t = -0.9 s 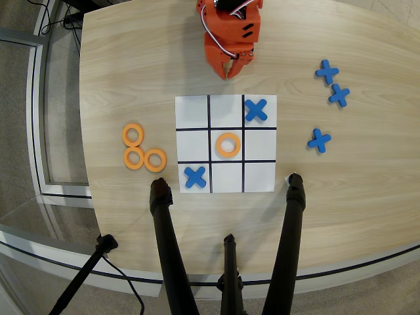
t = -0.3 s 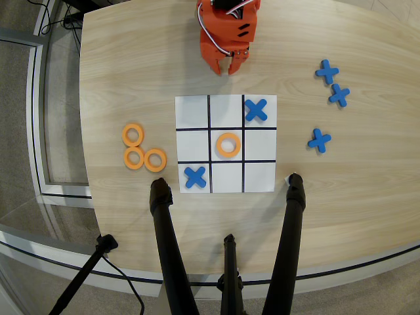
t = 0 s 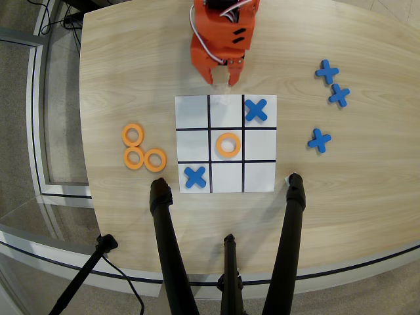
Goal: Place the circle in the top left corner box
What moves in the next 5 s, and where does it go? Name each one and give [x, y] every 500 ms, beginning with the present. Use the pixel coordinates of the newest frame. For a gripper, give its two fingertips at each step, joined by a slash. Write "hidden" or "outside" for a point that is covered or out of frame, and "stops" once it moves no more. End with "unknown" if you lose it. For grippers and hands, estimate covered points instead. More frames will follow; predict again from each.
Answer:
orange ring: [156, 160] [156, 160] hidden hidden hidden hidden hidden hidden [136, 90] hidden [162, 101]
gripper: [212, 83]/[226, 85] [178, 142]/[191, 148] [156, 162]/[166, 170] [159, 160]/[170, 167] [160, 161]/[170, 168] [161, 149]/[170, 156] [160, 131]/[170, 139] [162, 117]/[172, 125] [144, 87]/[153, 95] [140, 82]/[141, 83] [179, 103]/[182, 104]

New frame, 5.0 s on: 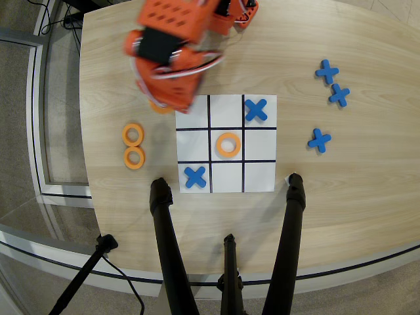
orange ring: [162, 101] [266, 163] [264, 174] [262, 179] [261, 177] [261, 175] hidden hidden [261, 175] stops
gripper: [179, 103]/[182, 104] [274, 161]/[278, 161] [273, 173]/[275, 173] [271, 178]/[273, 178] [268, 177]/[271, 177] [268, 175]/[274, 175] [258, 180]/[270, 182] [239, 94]/[252, 93] [227, 75]/[228, 75] [165, 30]/[165, 31] [164, 15]/[164, 16]

